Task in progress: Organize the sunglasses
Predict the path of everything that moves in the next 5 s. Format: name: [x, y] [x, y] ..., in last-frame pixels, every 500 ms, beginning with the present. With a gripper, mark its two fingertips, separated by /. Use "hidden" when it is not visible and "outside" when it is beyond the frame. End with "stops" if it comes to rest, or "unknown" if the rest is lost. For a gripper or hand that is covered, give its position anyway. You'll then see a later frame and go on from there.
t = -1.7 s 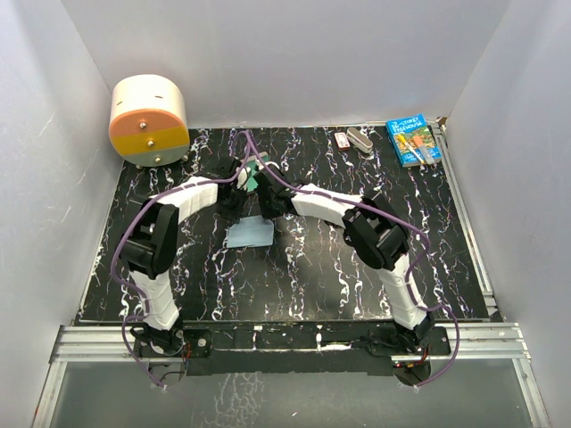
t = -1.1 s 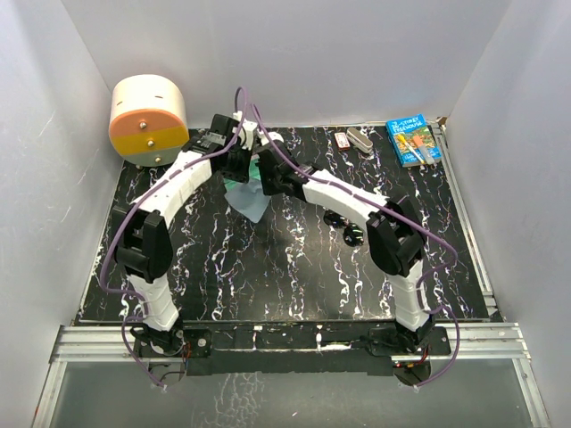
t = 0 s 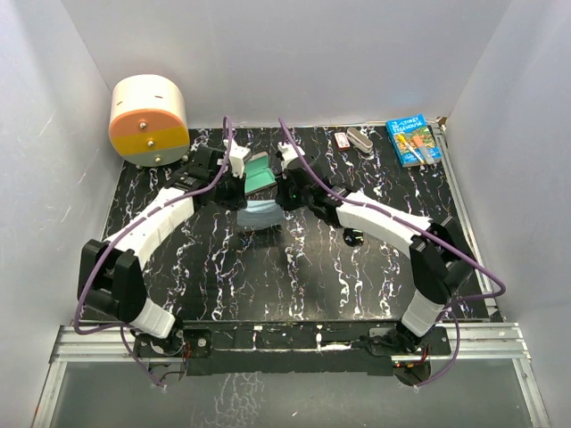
light blue cleaning cloth: [260, 215] [259, 222] [258, 230] [264, 233] [280, 233] [289, 230] [293, 226] [298, 223] [296, 224] [286, 232] [279, 238]
robot's left gripper: [248, 206]/[248, 206] [244, 195]/[244, 195] [250, 200]/[250, 200] [258, 212]/[258, 212] [279, 208]/[279, 208] [302, 207]/[302, 207] [302, 203]/[302, 203] [302, 195]/[312, 201] [279, 175]/[301, 189] [216, 146]/[245, 154] [214, 158]/[243, 166]
robot's right gripper: [278, 199]/[278, 198] [263, 223]/[263, 223] [267, 232]/[267, 232] [267, 243]/[268, 244] [293, 223]/[294, 223] [312, 229]/[313, 230] [324, 233]/[325, 234] [324, 236]/[327, 236] [312, 239]/[312, 239] [298, 238]/[298, 238] [264, 251]/[264, 251]

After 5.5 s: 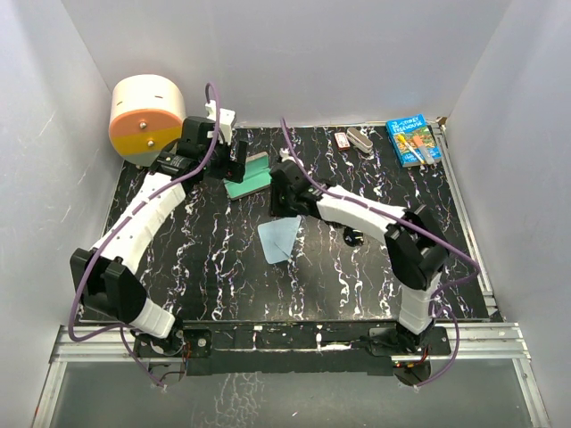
robot's left gripper: [216, 164]/[244, 172] [216, 165]/[244, 172] [217, 165]/[245, 172] [216, 165]/[244, 172] [215, 165]/[243, 172] [216, 165]/[244, 172] [218, 166]/[246, 173] [228, 177]/[252, 183] [238, 196]/[260, 201] [226, 167]/[251, 174] [194, 164]/[221, 166]
robot's right gripper: [270, 214]/[276, 214] [278, 237]/[286, 235] [276, 240]/[285, 238] [273, 242]/[281, 240] [274, 241]/[279, 240] [277, 239]/[278, 239] [287, 233]/[288, 233] [304, 245]/[305, 245] [308, 248]/[314, 248] [303, 244]/[310, 244] [287, 250]/[291, 250]

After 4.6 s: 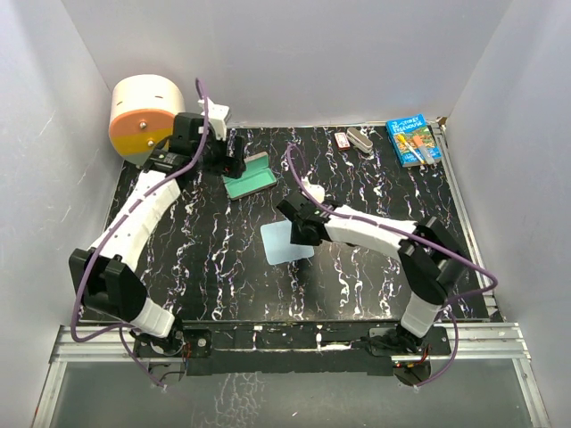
light blue cleaning cloth: [286, 242] [285, 243] [285, 243] [285, 243] [285, 243] [285, 243] [285, 243] [282, 246] [279, 248] [276, 251] [275, 251]
robot's left gripper: [218, 162]/[244, 168] [193, 164]/[220, 166] [193, 165]/[221, 167] [194, 166]/[221, 167] [194, 166]/[221, 168] [194, 166]/[221, 168] [194, 166]/[221, 168] [195, 166]/[221, 168] [195, 166]/[222, 168] [198, 167]/[224, 169] [244, 196]/[264, 203]
robot's right gripper: [298, 241]/[305, 241] [278, 251]/[279, 251] [270, 247]/[270, 247] [266, 253]/[267, 253] [244, 253]/[245, 252] [269, 240]/[271, 239] [283, 249]/[283, 249] [282, 256]/[283, 256] [263, 259]/[264, 259] [264, 263]/[267, 263] [310, 220]/[317, 221]

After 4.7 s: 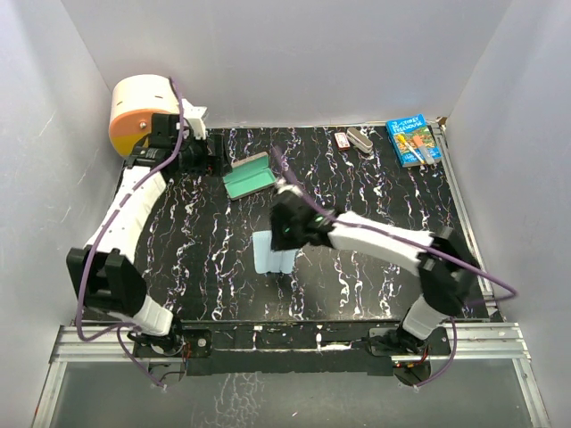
robot's left gripper: [209, 168]/[233, 171] [247, 203]/[266, 211] [243, 221]/[260, 231] [242, 221]/[258, 231] [239, 221]/[255, 230] [241, 225]/[257, 234] [243, 225]/[258, 232] [251, 226]/[266, 234] [251, 229]/[256, 232] [246, 218]/[254, 223] [249, 224]/[263, 231]
robot's right gripper: [273, 247]/[280, 246] [307, 232]/[314, 232] [303, 236]/[311, 236] [294, 234]/[302, 233] [290, 232]/[291, 232] [293, 229]/[294, 229] stops

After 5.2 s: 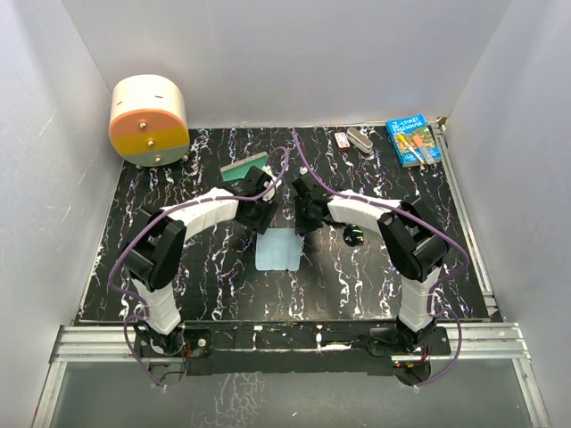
light blue cleaning cloth: [278, 249] [278, 249] [278, 249] [278, 249] [278, 249] [278, 249] [278, 249] [279, 249] [279, 249] [277, 244] [272, 234]
robot's left gripper: [250, 224]/[263, 231] [251, 225]/[264, 233] [253, 224]/[266, 232] [263, 230]/[268, 233] [268, 234]/[268, 234] [253, 225]/[264, 232] [253, 226]/[265, 233] [260, 228]/[267, 232] [268, 233]/[268, 233] [262, 227]/[262, 227] [258, 214]/[258, 214]
robot's right gripper: [298, 230]/[298, 230] [299, 230]/[299, 230] [299, 230]/[299, 230] [299, 230]/[299, 230] [299, 230]/[299, 230] [299, 230]/[299, 230] [299, 230]/[299, 230] [299, 230]/[299, 230] [299, 230]/[299, 230] [297, 225]/[297, 225] [292, 216]/[293, 216]

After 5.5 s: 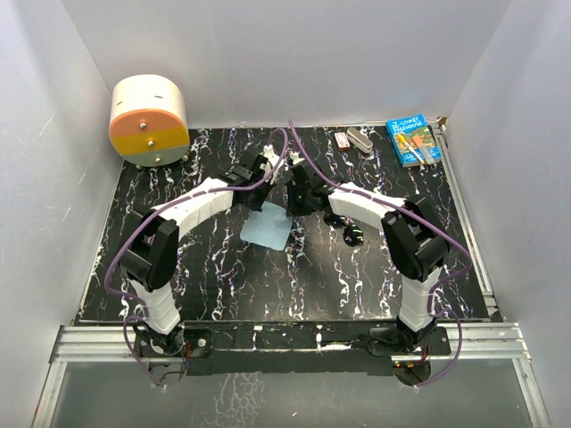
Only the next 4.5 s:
robot's left gripper: [260, 205]/[260, 205] [254, 206]/[254, 206] [253, 207]/[253, 207] [251, 211]/[251, 211] [251, 210]/[251, 210] [249, 219]/[249, 219] [248, 220]/[248, 220] [249, 226]/[249, 226] stops
robot's right gripper: [288, 213]/[289, 213] [287, 213]/[288, 212] [283, 215]/[284, 215] [284, 223]/[285, 223] [281, 228]/[281, 228] [280, 231]/[281, 231] [281, 233]/[281, 233] stops

